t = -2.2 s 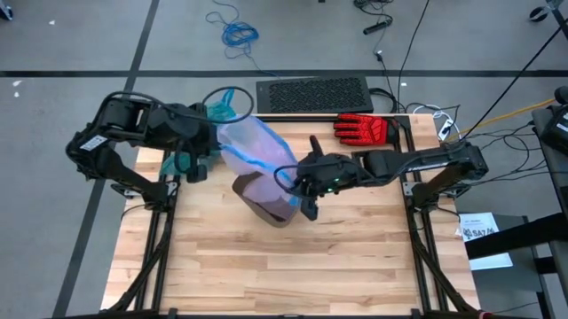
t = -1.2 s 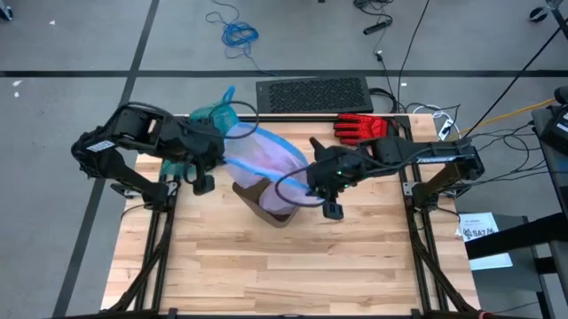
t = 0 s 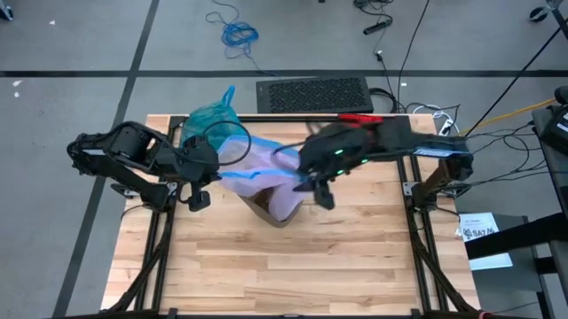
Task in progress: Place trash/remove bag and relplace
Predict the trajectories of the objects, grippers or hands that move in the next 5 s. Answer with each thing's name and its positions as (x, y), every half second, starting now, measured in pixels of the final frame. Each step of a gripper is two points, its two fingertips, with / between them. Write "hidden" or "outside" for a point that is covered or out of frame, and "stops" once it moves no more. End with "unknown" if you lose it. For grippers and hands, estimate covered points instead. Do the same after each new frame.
lavender trash bag with blue rim: (267, 171) (269, 172) (271, 173) (267, 173) (267, 174) (267, 178) (267, 181) (269, 181) (270, 182) stops
robot's left gripper: (220, 178)/(220, 178) (218, 177)/(218, 177) (218, 177)/(218, 177) (214, 167)/(214, 167) (213, 166)/(213, 166) (213, 166)/(213, 166) (211, 165)/(211, 165) (211, 166)/(211, 166) (218, 173)/(218, 173) (217, 184)/(217, 184) (219, 180)/(219, 180)
robot's right gripper: (293, 189)/(293, 180) (297, 182)/(294, 166) (269, 154)/(269, 153) (266, 196)/(266, 196) (263, 174)/(263, 174) (264, 177)/(264, 177) (269, 181)/(269, 181) (277, 171)/(277, 171) (271, 181)/(271, 181) (274, 166)/(274, 164) (260, 162)/(259, 149)

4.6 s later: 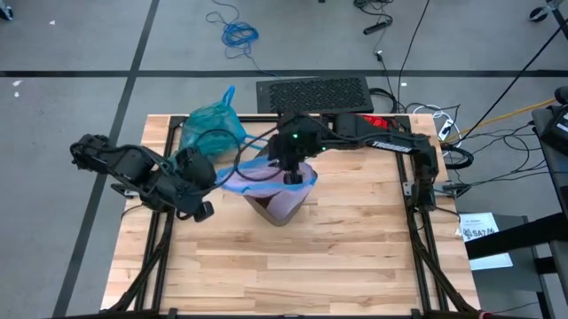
robot's left gripper: (218, 183)/(218, 183) (219, 179)/(219, 179) (219, 178)/(219, 178) (219, 171)/(219, 171) (225, 172)/(225, 172) (225, 173)/(225, 173) (225, 171)/(225, 171) (225, 187)/(225, 187) (223, 187)/(225, 190) (222, 180)/(227, 190) (223, 144)/(231, 152)
robot's right gripper: (269, 165)/(269, 160) (257, 163)/(257, 150) (252, 159)/(252, 158) (261, 143)/(261, 143) (254, 166)/(253, 156) (251, 166)/(251, 163) (268, 137)/(268, 137) (275, 139)/(275, 139) stops

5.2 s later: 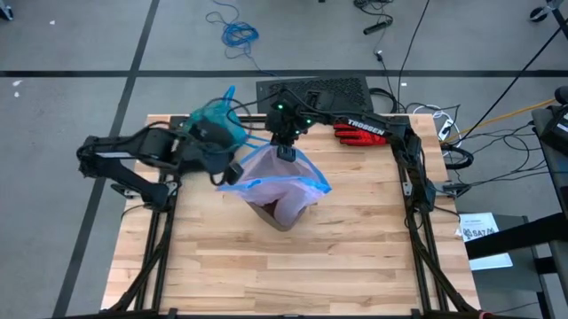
lavender trash bag with blue rim: (278, 182) (279, 182) (281, 182) (280, 182) (273, 180) (269, 177) (271, 178) (274, 178) (273, 179) (268, 179) (264, 179)
robot's left gripper: (233, 142)/(237, 147) (254, 161)/(254, 161) (267, 188)/(267, 188) (267, 200)/(267, 200) (246, 189)/(246, 189) (234, 179)/(234, 179) (248, 167)/(248, 167) (260, 201)/(260, 201) (270, 198)/(270, 198) (265, 197)/(265, 197) (264, 178)/(264, 178)
robot's right gripper: (272, 143)/(272, 143) (272, 144)/(272, 144) (273, 144)/(273, 144) (275, 142)/(275, 142) (277, 137)/(277, 137) (275, 136)/(275, 136) (275, 137)/(275, 137) (275, 136)/(275, 136) (276, 134)/(276, 134) (282, 135)/(283, 129) (282, 174)/(282, 172)

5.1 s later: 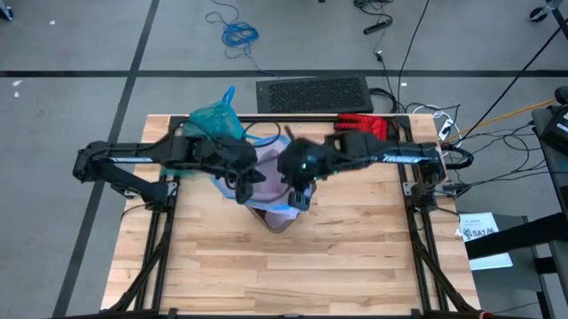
lavender trash bag with blue rim: (263, 179) (258, 181) (255, 182) (257, 182) (258, 181) (261, 178) (258, 178) (256, 177) (253, 178) stops
brown trash bin: (275, 194) (273, 194) (269, 193) (269, 193) (270, 193) (274, 193) (270, 192) (267, 191) (265, 190) stops
robot's left gripper: (265, 179)/(265, 179) (259, 179)/(259, 179) (257, 174)/(257, 174) (256, 176)/(256, 176) (256, 177)/(256, 177) (252, 175)/(252, 175) (251, 172)/(251, 172) (251, 171)/(251, 171) (251, 166)/(251, 166) (248, 163)/(248, 163) (241, 160)/(241, 160)
robot's right gripper: (282, 180)/(282, 179) (270, 219)/(270, 219) (261, 221)/(261, 221) (289, 235)/(289, 235) (281, 211)/(281, 211) (288, 195)/(288, 195) (269, 205)/(273, 193) (257, 216)/(260, 209) (247, 228)/(247, 228) (251, 229)/(251, 229) (250, 238)/(252, 231)

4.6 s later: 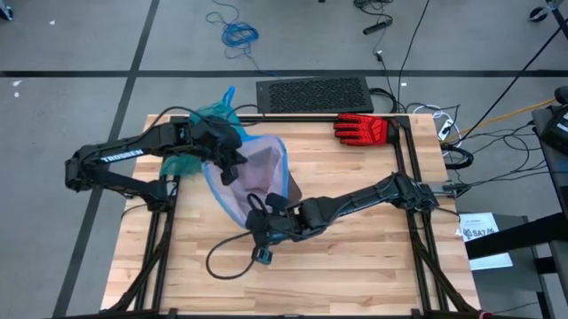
lavender trash bag with blue rim: (249, 180) (249, 181) (249, 182) (249, 183) (249, 183) (249, 183) (250, 183) (253, 187) (254, 187) (256, 188) (258, 190)
robot's left gripper: (246, 161)/(246, 161) (241, 160)/(241, 160) (241, 149)/(241, 149) (230, 160)/(230, 160) (232, 158)/(232, 158) stops
robot's right gripper: (251, 229)/(251, 229) (249, 238)/(253, 228) (265, 203)/(270, 191) (279, 183)/(285, 177) (279, 182)/(287, 178) (285, 190)/(293, 187) (281, 184)/(282, 183) (300, 195)/(300, 195) (308, 191)/(308, 191) (299, 203)/(299, 203) (303, 200)/(311, 196)

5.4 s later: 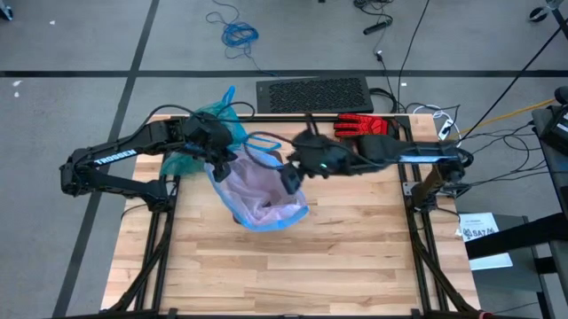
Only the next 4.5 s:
robot's left gripper: (236, 158)/(236, 158) (236, 158)/(236, 158) (236, 157)/(236, 157) (236, 157)/(236, 157) (236, 157)/(236, 157) (229, 152)/(229, 152) (216, 167)/(216, 167) (216, 177)/(216, 177) (224, 181)/(224, 181) (230, 188)/(230, 188)
robot's right gripper: (278, 169)/(287, 160) (275, 165)/(277, 162) (272, 170)/(280, 160) (283, 150)/(283, 150) (280, 157)/(280, 157) (282, 160)/(282, 160) (283, 162)/(283, 162) (284, 162)/(284, 162) (295, 151)/(295, 151) (298, 165)/(300, 164)

